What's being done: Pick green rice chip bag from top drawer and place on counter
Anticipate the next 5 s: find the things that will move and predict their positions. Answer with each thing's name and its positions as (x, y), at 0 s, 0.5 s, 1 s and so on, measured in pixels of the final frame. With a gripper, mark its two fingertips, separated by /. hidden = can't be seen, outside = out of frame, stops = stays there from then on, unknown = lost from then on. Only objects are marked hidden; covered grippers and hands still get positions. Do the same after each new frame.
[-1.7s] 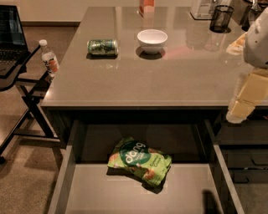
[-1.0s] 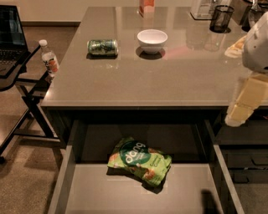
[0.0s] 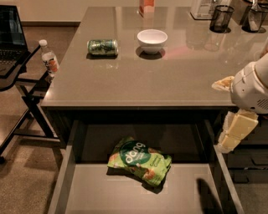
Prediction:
robot gripper: (213, 86)/(220, 150) (189, 111)/(197, 167) (175, 125)/(180, 179) (165, 134)/(166, 187) (155, 142)/(152, 195) (153, 141)/(149, 195) (146, 142)/(140, 194) (140, 143)/(136, 193) (140, 144)/(136, 185) (138, 148)/(135, 176) (138, 150)/(135, 171)

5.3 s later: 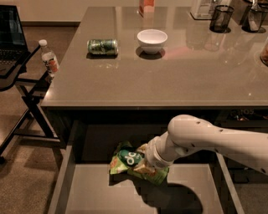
green rice chip bag: (139, 163) (143, 162) (152, 158) (160, 131) (169, 104) (174, 85) (170, 84) (165, 68) (160, 58) (159, 64) (155, 70)
robot gripper: (137, 150)/(134, 169) (141, 148)/(139, 165) (150, 143)/(147, 161) (158, 114)/(155, 132) (165, 85)/(162, 104) (169, 65)/(166, 84) (166, 64)/(163, 83) (160, 50)/(157, 67) (157, 41)/(154, 57) (157, 48)/(153, 63) (153, 55)/(150, 69)

